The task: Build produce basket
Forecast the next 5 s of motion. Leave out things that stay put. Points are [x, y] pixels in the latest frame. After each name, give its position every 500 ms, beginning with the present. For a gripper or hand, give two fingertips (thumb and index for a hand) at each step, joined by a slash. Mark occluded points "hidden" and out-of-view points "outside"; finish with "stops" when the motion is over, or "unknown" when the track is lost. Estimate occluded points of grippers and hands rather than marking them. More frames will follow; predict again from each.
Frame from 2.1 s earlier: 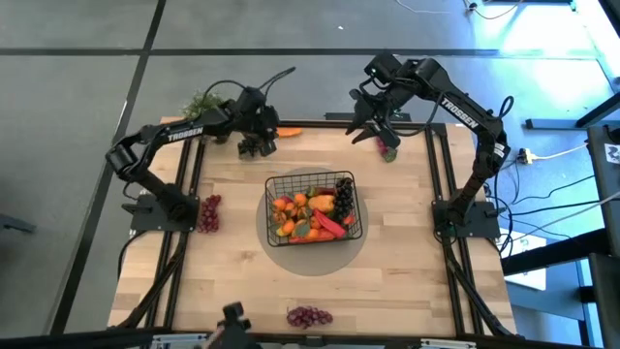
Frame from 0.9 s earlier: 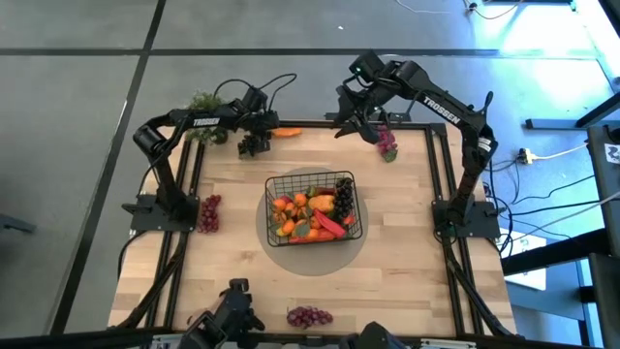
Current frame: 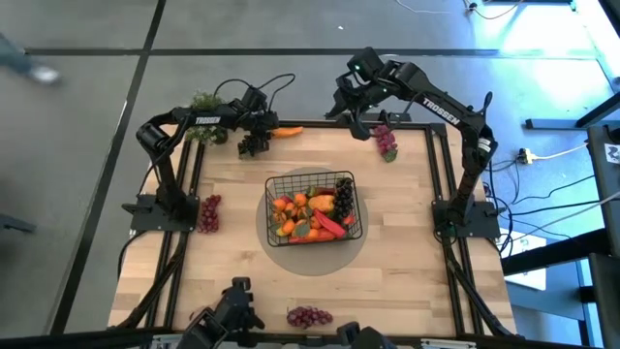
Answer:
orange carrot: [285, 131] [286, 130] [287, 130] [288, 129] [285, 136] [290, 146] [295, 156] [301, 187] [301, 192] [299, 189] [294, 188]
hand on the left: outside outside outside [238, 15]/[235, 24] [350, 25]/[342, 35] [470, 44]/[464, 55] [590, 62]/[586, 75] outside outside outside outside
robot's left gripper: [275, 127]/[275, 134] [277, 128]/[277, 135] [278, 128]/[278, 134] [278, 131]/[278, 131] [276, 135]/[276, 135] [272, 134]/[272, 134] [280, 147]/[280, 147] [288, 189]/[288, 189] [284, 191]/[284, 191] [283, 186]/[283, 186] [283, 183]/[283, 187]
robot's right gripper: [330, 126]/[328, 119] [330, 126]/[328, 119] [329, 125]/[327, 118] [329, 125]/[327, 118] [329, 126]/[328, 118] [333, 127]/[331, 119] [339, 122]/[338, 115] [343, 117]/[342, 110] [346, 124]/[343, 116] [354, 140]/[350, 134] [354, 140]/[350, 134]

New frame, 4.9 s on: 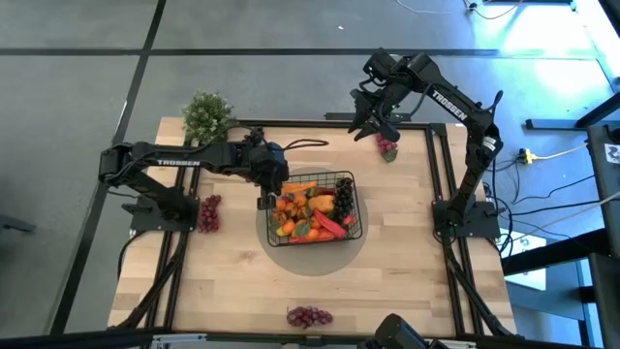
robot's left gripper: [283, 185]/[283, 186] [282, 175]/[283, 180] [259, 146]/[262, 148] [250, 140]/[254, 141] [253, 134]/[257, 135] [250, 131]/[254, 133] [251, 134]/[255, 135] [253, 133]/[257, 134] [253, 131]/[257, 133] [253, 132]/[257, 133] [256, 137]/[260, 138]
robot's right gripper: [354, 140]/[350, 134] [356, 137]/[352, 130] [362, 126]/[359, 119] stops

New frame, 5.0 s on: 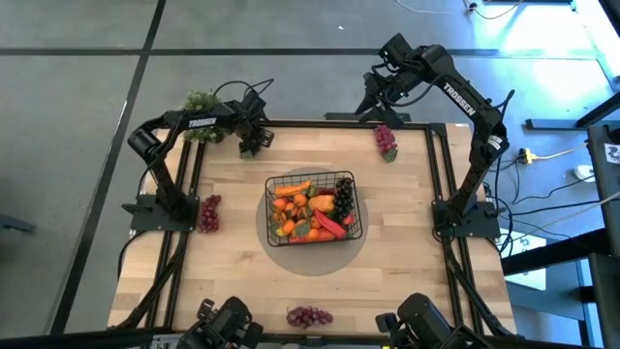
black grape bunch: [251, 144] [252, 144] [267, 144] [275, 142] [281, 155] [285, 177] [288, 187] [291, 196] stops
hand on the left: outside outside outside outside outside outside outside [347, 18]/[341, 25] [332, 9]/[329, 13] [320, 39]/[316, 45] [334, 22]/[330, 28]
hand on the right: outside outside [591, 55]/[589, 65] [533, 49]/[530, 57] [471, 62]/[468, 71] [434, 64]/[434, 73] [429, 55]/[430, 64] [424, 47]/[426, 54] outside outside outside
robot's left gripper: [256, 137]/[260, 138] [259, 138]/[259, 138] [267, 138]/[267, 138] [272, 132]/[272, 132] [278, 143]/[278, 143] [285, 167]/[285, 167] [288, 178]/[288, 178] [290, 187]/[290, 187] [290, 187]/[290, 187] [287, 185]/[288, 189] [283, 178]/[284, 183]
robot's right gripper: [359, 122]/[356, 115] [359, 122]/[356, 115] [359, 122]/[356, 115] [359, 122]/[356, 115] [359, 122]/[356, 115] [359, 122]/[356, 115] [359, 122]/[356, 115] [364, 128]/[360, 121] [367, 134]/[363, 127] stops

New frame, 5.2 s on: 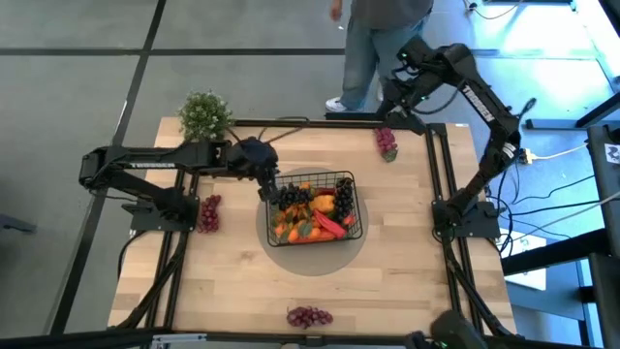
purple grape bunch with leaf: [386, 142] [386, 142] [386, 142] [386, 142] [386, 142] [386, 142] [386, 142] [386, 142] [386, 142] [379, 136] [373, 129]
hand on the left: [340, 15]/[335, 21] outside outside outside outside outside [352, 3]/[348, 7] [354, 5]/[349, 10] [354, 8]/[349, 13] [344, 15]/[339, 20] [334, 22]/[329, 28]
robot's left gripper: [279, 167]/[281, 171] [271, 147]/[273, 151] [264, 135]/[267, 138] [257, 123]/[260, 126] [258, 121]/[261, 125] [258, 122]/[261, 125] [262, 126]/[264, 129] stops
robot's right gripper: [377, 129]/[372, 122] [393, 122]/[391, 115] [408, 93]/[415, 90] [389, 99]/[394, 98] [388, 103]/[394, 102] [387, 110]/[394, 111] [383, 126]/[390, 127] [386, 129]/[393, 129] [386, 131]/[393, 131] [388, 132]/[388, 132] [381, 125]/[381, 125]

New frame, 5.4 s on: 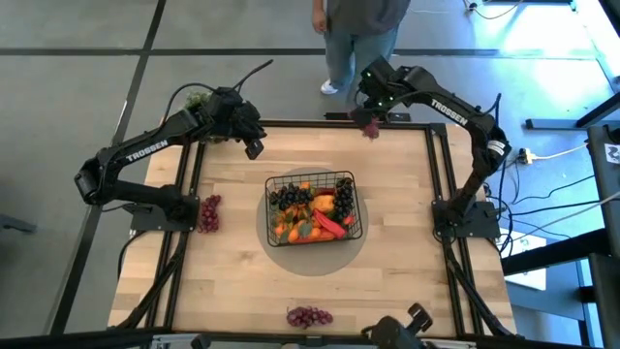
purple grape bunch with leaf: [367, 123] [346, 130] [332, 156] [322, 176] [319, 188] [320, 192] stops
hand on the left: [325, 28]/[321, 34] [323, 48]/[318, 54] [315, 61]/[309, 67] [285, 75]/[280, 81] [290, 76]/[285, 83] [315, 67]/[310, 73] [334, 62]/[328, 68] [321, 69]/[315, 76] [292, 78]/[288, 84] [286, 92]/[281, 98] [286, 91]/[278, 96]
robot's left gripper: [265, 130]/[267, 133] [265, 130]/[267, 133] [265, 130]/[267, 134] [264, 131]/[266, 135] [264, 131]/[266, 135] [264, 131]/[266, 135] [265, 132]/[266, 136] [263, 135]/[264, 139] [245, 150]/[247, 153] [222, 178]/[226, 179] [213, 194]/[217, 196]
robot's right gripper: [368, 112]/[368, 112] [349, 112]/[349, 112] [335, 143]/[335, 143] [323, 162]/[323, 162] [319, 176]/[319, 176] [318, 187]/[318, 187] [319, 188]/[319, 186] [319, 190]/[320, 184] [320, 188]/[320, 181] [321, 166]/[321, 159] [318, 167]/[317, 161]

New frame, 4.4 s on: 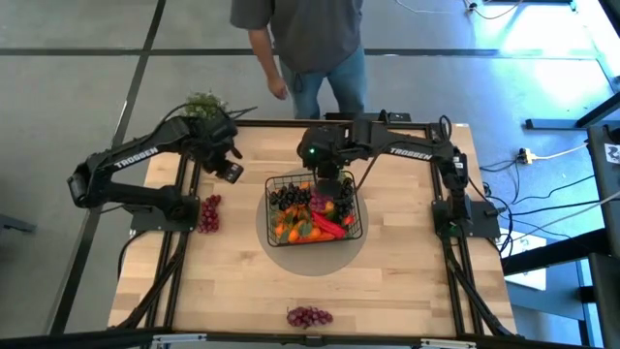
hand on the left: [287, 92]/[283, 99] [284, 92]/[276, 97] [296, 88]/[288, 93] [296, 91]/[289, 97] [291, 86]/[285, 92] [291, 80]/[285, 86] [287, 79]/[281, 86] [284, 82]/[279, 88] [294, 82]/[291, 89] [306, 68]/[301, 74] [317, 53]/[312, 59]
robot's left gripper: [227, 173]/[231, 175] [214, 190]/[219, 191] [218, 197]/[222, 199] [217, 198]/[220, 200] [218, 196]/[221, 198] [216, 202]/[220, 204] [221, 199]/[223, 202] [217, 201]/[219, 205] stops

